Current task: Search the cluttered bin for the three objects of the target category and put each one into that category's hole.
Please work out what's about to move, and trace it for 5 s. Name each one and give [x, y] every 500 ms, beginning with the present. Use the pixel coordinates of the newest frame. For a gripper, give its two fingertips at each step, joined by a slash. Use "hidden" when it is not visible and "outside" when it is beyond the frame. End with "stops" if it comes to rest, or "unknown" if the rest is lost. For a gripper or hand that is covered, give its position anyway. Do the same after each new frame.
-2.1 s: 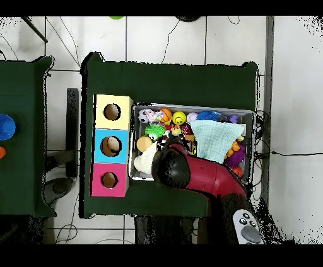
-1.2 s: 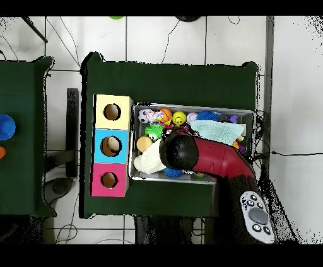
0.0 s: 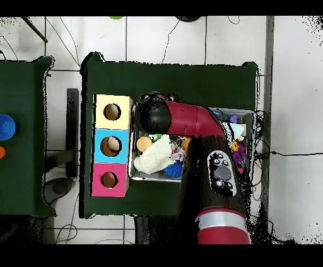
gripper: [155, 96]/[166, 96] [153, 96]/[163, 95] [152, 98]/[161, 98] [151, 99]/[161, 98] [149, 98]/[159, 98] [149, 94]/[160, 94] [150, 95]/[160, 94] [154, 97]/[164, 97] [161, 105]/[171, 105] [164, 115]/[174, 115] [159, 116]/[168, 116]

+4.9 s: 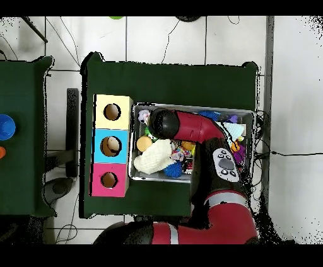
gripper: [159, 116]/[169, 116] [155, 114]/[164, 114] [148, 114]/[157, 114] [146, 115]/[156, 114] [143, 116]/[153, 116] [140, 119]/[149, 119] [143, 117]/[150, 117] [146, 117]/[146, 117] [146, 117]/[146, 117] [147, 110]/[147, 110] [147, 102]/[147, 102]

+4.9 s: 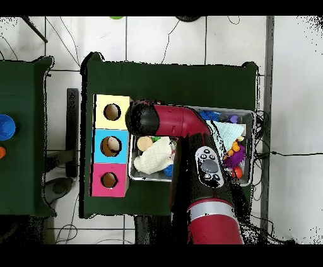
small floral patterned cloth: hidden hidden hidden [107, 107] [111, 108] [115, 108] stops
gripper: [148, 104]/[148, 104] [140, 97]/[140, 97] [119, 92]/[119, 92] [98, 94]/[98, 94] [99, 99]/[99, 99] [106, 103]/[106, 103] [105, 103]/[105, 103] [99, 108]/[110, 108] [101, 111]/[112, 111] [100, 111]/[111, 111] [99, 108]/[110, 108]

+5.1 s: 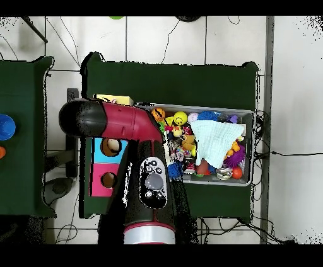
gripper: [97, 106]/[109, 106] [97, 103]/[109, 104] [112, 99]/[114, 99] [120, 98]/[120, 98] [121, 102]/[121, 102] [122, 104]/[122, 104] [120, 103]/[120, 103] [118, 101]/[118, 101] [117, 98]/[117, 98] [116, 96]/[116, 96] [118, 100]/[118, 100]

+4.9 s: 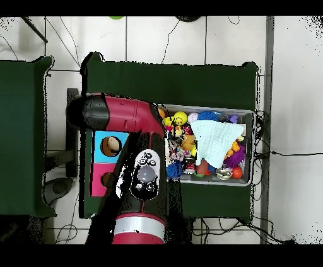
gripper: [118, 99]/[118, 99] [118, 104]/[118, 104] [115, 107]/[115, 107] [117, 106]/[117, 106] [117, 105]/[117, 105] [117, 106]/[117, 106] [117, 108]/[117, 108] [117, 108]/[117, 108] [117, 109]/[117, 109] [120, 112]/[120, 112] [120, 114]/[120, 114]

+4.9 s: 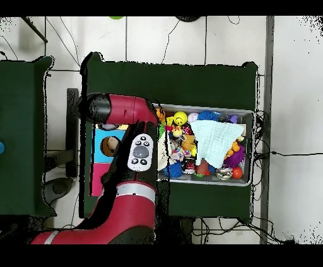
gripper: [120, 114]/[120, 114] [120, 112]/[120, 112] [117, 106]/[117, 106] [115, 98]/[115, 98] [112, 90]/[112, 90] [121, 75]/[121, 75] [139, 51]/[139, 51] [161, 46]/[161, 46] [178, 53]/[178, 53] [186, 56]/[186, 56] [186, 63]/[186, 63]

